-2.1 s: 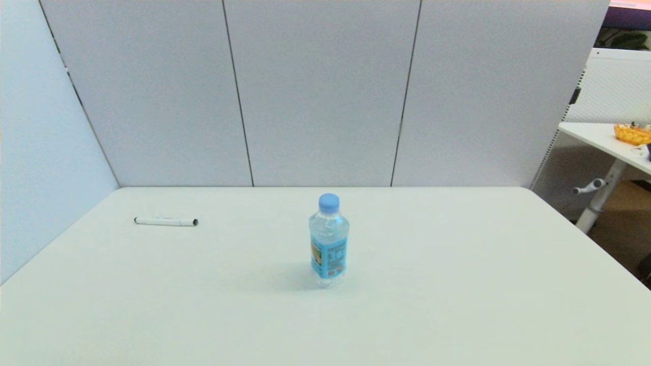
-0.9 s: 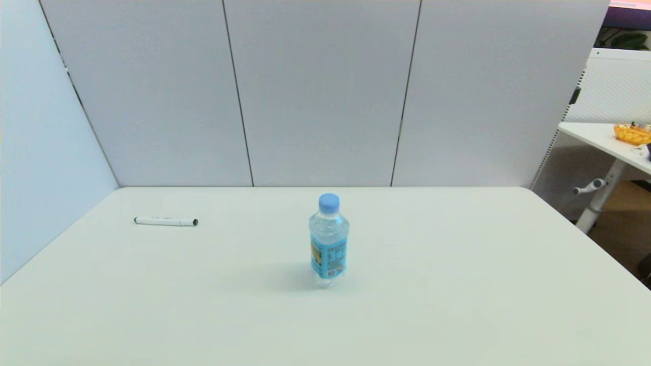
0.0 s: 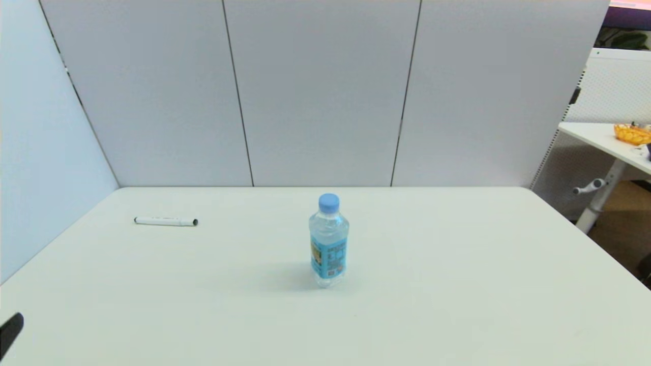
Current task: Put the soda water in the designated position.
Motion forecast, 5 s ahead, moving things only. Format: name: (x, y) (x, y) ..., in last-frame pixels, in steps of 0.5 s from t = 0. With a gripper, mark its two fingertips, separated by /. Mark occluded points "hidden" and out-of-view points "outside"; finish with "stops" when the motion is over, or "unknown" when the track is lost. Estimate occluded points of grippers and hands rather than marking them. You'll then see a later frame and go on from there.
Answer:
clear water bottle with blue cap and label: (329, 241) (329, 241) (329, 241) (329, 241) (329, 241) (329, 241) (329, 241) (331, 242) (331, 232) (321, 207) (229, 143)
robot's left gripper: outside outside/(54, 167) (186, 90)/(250, 120) (303, 151)/(354, 187) (303, 209)/(347, 250) (314, 224)/(355, 262) (322, 232)/(360, 269) (329, 237)/(360, 266) (336, 242)/(354, 259) (329, 206)/(350, 221) (230, 143)/(254, 151)

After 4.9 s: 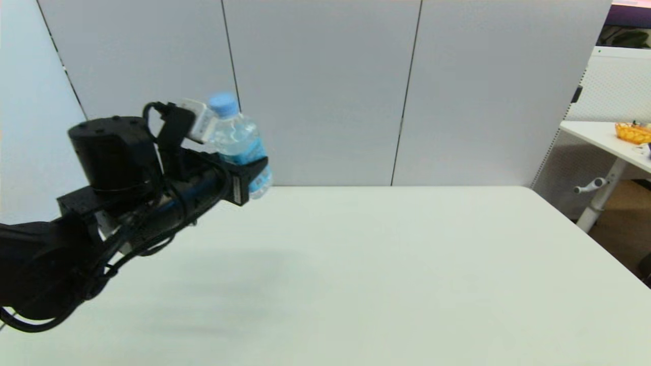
clear water bottle with blue cap and label: (240, 146) (161, 122) (172, 135) (175, 149) (175, 162) (176, 174) stops
robot's left gripper: (246, 151)/(269, 159) (158, 127)/(184, 130) (169, 137)/(191, 139) (164, 168)/(183, 169) (171, 177)/(189, 179) (173, 177)/(191, 178) (168, 177)/(196, 179) (167, 175)/(200, 178) (153, 159)/(192, 161) (91, 109)/(150, 114) outside/(73, 172)

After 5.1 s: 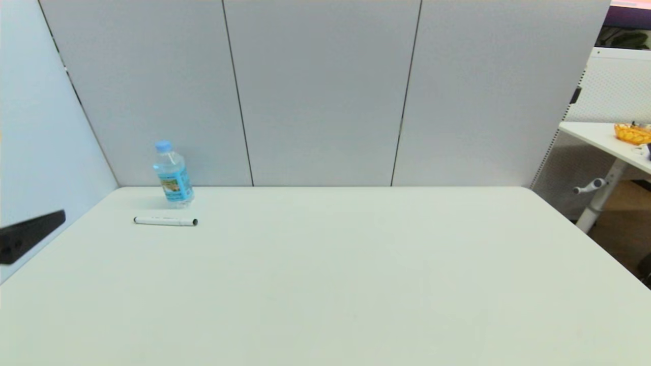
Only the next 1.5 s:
robot's left gripper: outside/(54, 215) outside outside outside

